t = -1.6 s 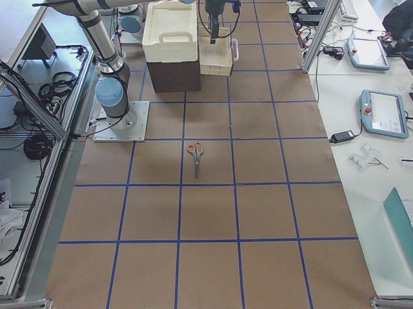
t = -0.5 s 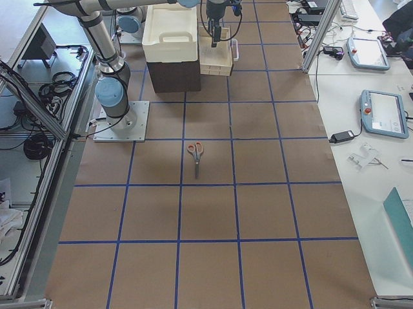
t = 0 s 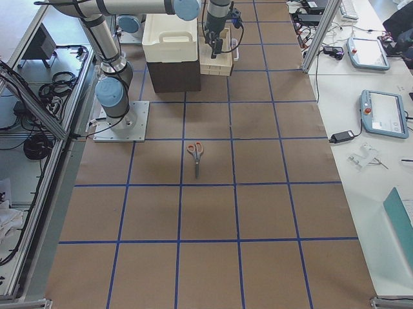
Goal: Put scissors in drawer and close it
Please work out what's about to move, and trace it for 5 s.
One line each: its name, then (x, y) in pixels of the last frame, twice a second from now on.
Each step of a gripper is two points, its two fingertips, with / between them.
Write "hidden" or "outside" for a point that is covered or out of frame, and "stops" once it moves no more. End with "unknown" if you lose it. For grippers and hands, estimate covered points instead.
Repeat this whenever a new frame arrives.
orange-handled scissors: (196, 157) (196, 157) (196, 157) (196, 157) (196, 157) (196, 157) (194, 158) (197, 154) (207, 145) (217, 136) (219, 95)
robot's right gripper: (207, 49)/(213, 62) (199, 77)/(211, 91) (190, 119)/(208, 127) (184, 148)/(203, 149) (185, 161)/(203, 160) (185, 161)/(201, 160) (187, 161)/(198, 160) (190, 162)/(197, 161) (197, 158)/(204, 157) (214, 137)/(221, 136) (222, 96)/(230, 96)

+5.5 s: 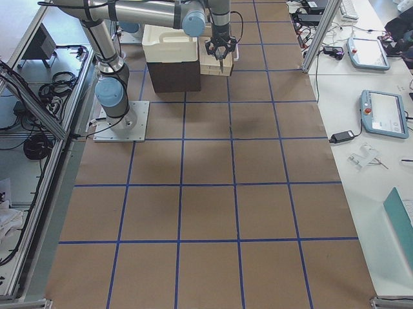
orange-handled scissors: (220, 55) (218, 46) (217, 45) (216, 47) stops
robot's left gripper: outside/(218, 3) outside/(218, 3) outside/(218, 2) outside/(218, 3) outside/(214, 3) outside/(215, 2) outside outside/(223, 1) outside/(225, 5) (223, 1)/(226, 10) (224, 7)/(228, 16)
robot's right gripper: (218, 64)/(225, 63) (215, 49)/(222, 48) (213, 44)/(219, 44) (212, 47)/(218, 47) (211, 48)/(218, 48) (209, 43)/(223, 44) (217, 38)/(234, 39) (216, 38)/(233, 43) (214, 30)/(226, 39) (215, 24)/(219, 37) (212, 26)/(212, 39)

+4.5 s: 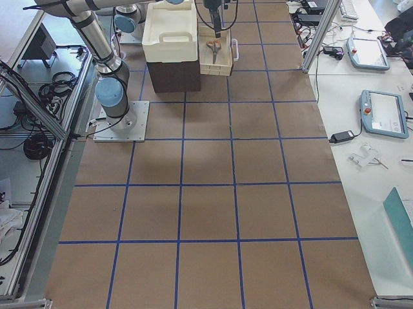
robot's left gripper: (223, 1)/(226, 10) (224, 7)/(228, 16) (224, 11)/(228, 20) (223, 14)/(229, 23) (223, 19)/(230, 27) (220, 26)/(229, 35) (220, 28)/(229, 37) (219, 32)/(228, 41) (215, 34)/(224, 43) (211, 37)/(220, 46) (211, 39)/(220, 48)
robot's right gripper: (215, 24)/(219, 37) (212, 26)/(212, 39) (210, 27)/(210, 40) (210, 27)/(210, 40) (210, 27)/(211, 41) (207, 27)/(207, 40) (194, 21)/(194, 34) (191, 24)/(190, 37) (193, 28)/(192, 41) (204, 25)/(204, 38) (213, 23)/(213, 36)

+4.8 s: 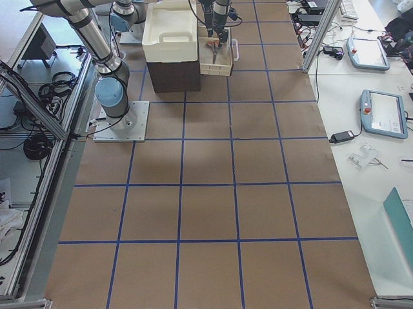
robot's left gripper: (210, 38)/(220, 47) (211, 40)/(220, 48) (211, 40)/(221, 49) (211, 41)/(221, 50) (215, 35)/(224, 44) (231, 27)/(237, 35) (243, 30)/(245, 38) (245, 37)/(247, 46) (239, 42)/(240, 51) (234, 44)/(235, 53) (231, 41)/(231, 50)
robot's right gripper: (211, 22)/(211, 35) (213, 23)/(213, 36) (214, 25)/(214, 38) (215, 27)/(215, 40) (215, 30)/(215, 43) (213, 35)/(213, 48) stops

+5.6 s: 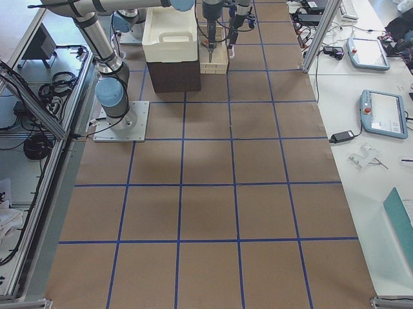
orange-handled scissors: (210, 49) (206, 48) (202, 48) (199, 48) hidden hidden hidden hidden hidden hidden hidden
wooden drawer with white handle: (212, 50) (208, 50) (204, 50) (200, 49) (195, 49) (189, 49) (186, 49) stops
robot's left gripper: (228, 40)/(229, 49) (225, 38)/(226, 47) (220, 37)/(222, 47) (216, 35)/(217, 45) (210, 33)/(211, 43) (204, 32)/(205, 43) (200, 31)/(201, 42) (198, 32)/(198, 43) (199, 31)/(200, 41) (204, 25)/(206, 35) (217, 8)/(218, 16)

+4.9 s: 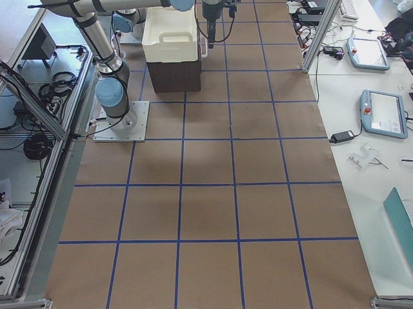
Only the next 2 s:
robot's left gripper: (215, 11)/(216, 19) outside outside stops

